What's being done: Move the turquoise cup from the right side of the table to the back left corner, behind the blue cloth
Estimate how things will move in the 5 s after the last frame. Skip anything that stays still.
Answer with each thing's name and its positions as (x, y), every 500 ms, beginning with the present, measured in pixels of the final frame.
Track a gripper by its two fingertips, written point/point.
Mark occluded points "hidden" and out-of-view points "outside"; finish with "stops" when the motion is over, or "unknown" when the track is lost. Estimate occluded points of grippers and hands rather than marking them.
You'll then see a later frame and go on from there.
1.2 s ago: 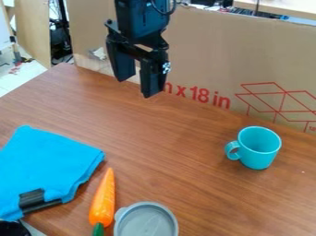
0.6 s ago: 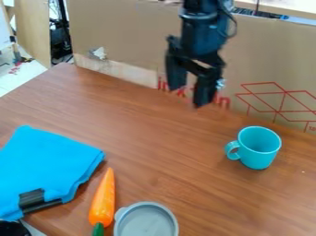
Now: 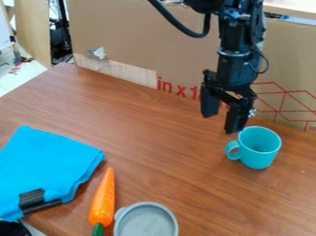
turquoise cup: (255, 148) (255, 148) (251, 149) (247, 149) (225, 124) (170, 70) (93, 58) (48, 77) (29, 90) (33, 91) (37, 93)
black robot gripper: (209, 116)/(233, 132) (226, 127)/(249, 141) (227, 131)/(244, 142) (228, 136)/(239, 144) (208, 115)/(216, 120) (151, 66)/(159, 69) (74, 56)/(83, 57) (30, 77)/(39, 77) (12, 92)/(21, 89) (9, 83)/(28, 79) (5, 74)/(34, 68)

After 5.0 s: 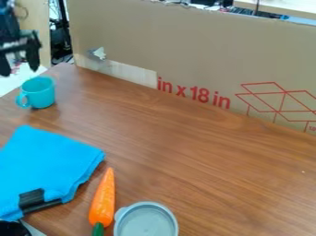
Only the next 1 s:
black robot gripper: (5, 74)/(34, 68) (47, 61)/(78, 60) (96, 80)/(129, 88)

